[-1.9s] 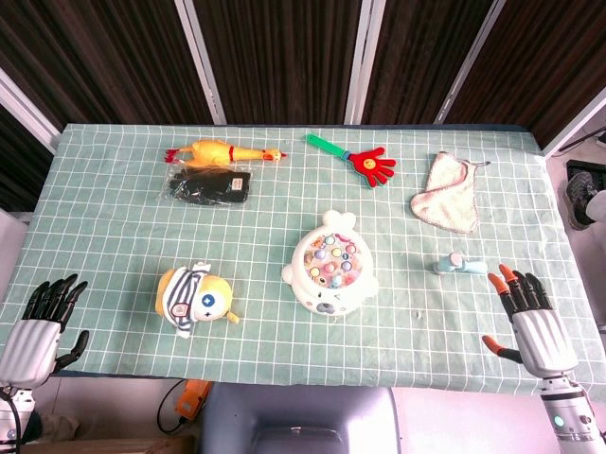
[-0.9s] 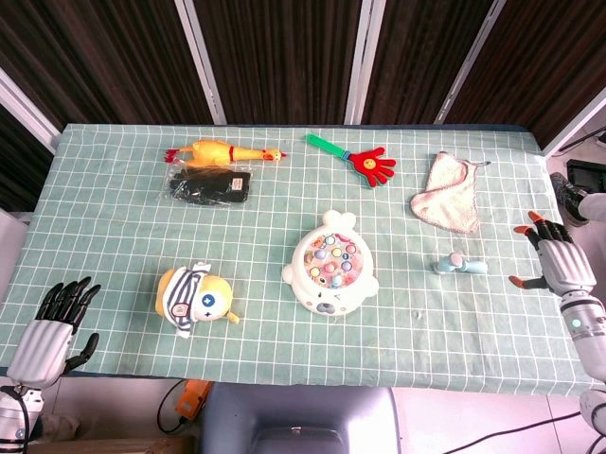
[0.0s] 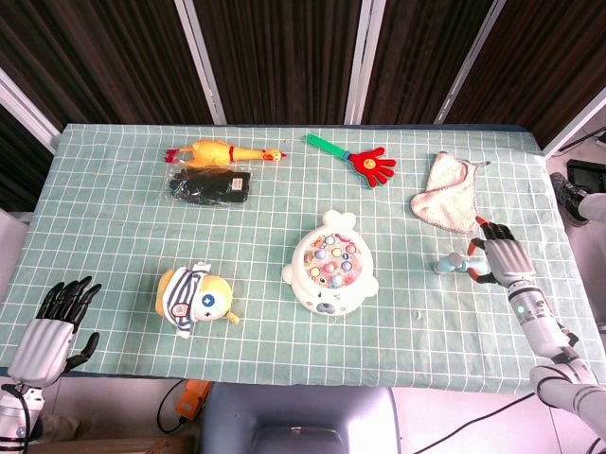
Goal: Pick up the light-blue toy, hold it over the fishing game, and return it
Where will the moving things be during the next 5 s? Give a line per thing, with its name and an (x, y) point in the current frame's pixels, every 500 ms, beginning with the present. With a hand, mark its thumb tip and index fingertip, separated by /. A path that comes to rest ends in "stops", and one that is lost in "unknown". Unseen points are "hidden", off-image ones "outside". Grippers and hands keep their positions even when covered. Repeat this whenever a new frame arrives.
right robot hand: (470, 270)/(470, 253) (459, 270)/(461, 253) (457, 270)/(458, 253) (456, 269)/(457, 253) (455, 269)/(456, 253) (455, 269)/(456, 253) (455, 270)/(455, 253) (454, 270)/(455, 253) (452, 270)/(454, 253) stops

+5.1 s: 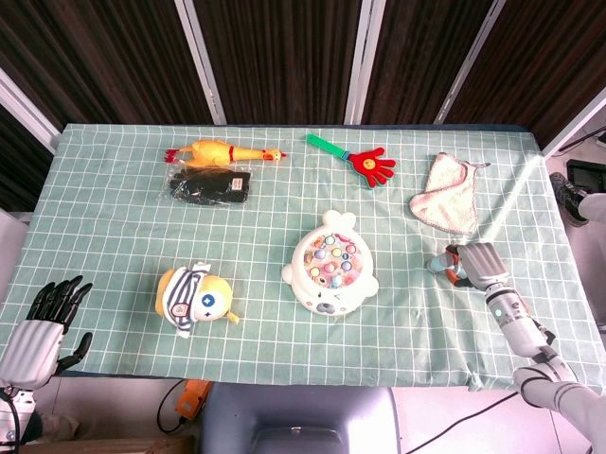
light-blue toy hammer: (452, 265) (443, 250) (390, 255) (356, 266) (346, 272) (346, 268) (337, 259) (333, 260) (334, 256) (331, 247) (329, 248)
left robot hand: (90, 334)/(91, 285) (91, 334)/(93, 285) (80, 334)/(79, 284) (77, 334)/(75, 284) (78, 334)/(76, 284) (76, 334)/(74, 284) (74, 333)/(72, 283) (73, 333)/(70, 282) (73, 333)/(69, 282) (70, 331)/(65, 281) (68, 331)/(63, 281)
right robot hand: (447, 271)/(449, 253) (439, 257)/(440, 238) (387, 262)/(380, 242) (356, 274)/(344, 254) (346, 282)/(335, 261) (347, 278)/(335, 257) (341, 268)/(329, 246) (337, 270)/(326, 248) (339, 265)/(328, 243) (334, 255)/(323, 233) (332, 257)/(321, 235)

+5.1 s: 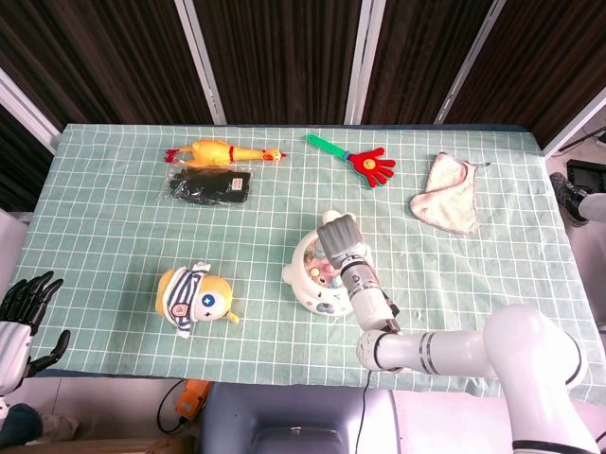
light-blue toy hammer: (329, 249) (360, 252) (402, 263) (423, 270) (426, 270) (426, 271) (429, 271) (433, 271) (436, 271) stops
left robot hand: (67, 331)/(62, 281) (70, 334)/(65, 283) (75, 334)/(71, 283) (77, 333)/(74, 283) stops
right robot hand: (331, 257)/(320, 236) (360, 258)/(352, 237) (400, 269)/(396, 251) (419, 275)/(418, 258) (421, 276)/(422, 259) (422, 277)/(423, 259) (424, 277)/(425, 259) (428, 277)/(428, 260) (432, 279)/(432, 262) (437, 280)/(437, 265) (438, 276)/(437, 260)

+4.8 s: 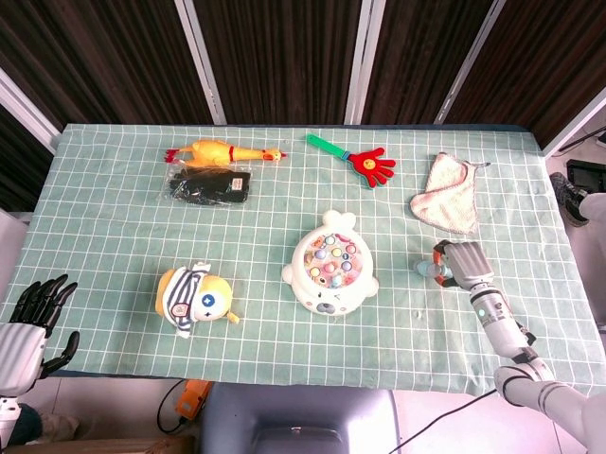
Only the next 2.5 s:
right robot hand: (437, 277)/(437, 262) (439, 275)/(439, 256) (440, 273)/(440, 252) (444, 273)/(444, 246) (453, 293)/(452, 242) (475, 332)/(481, 270)

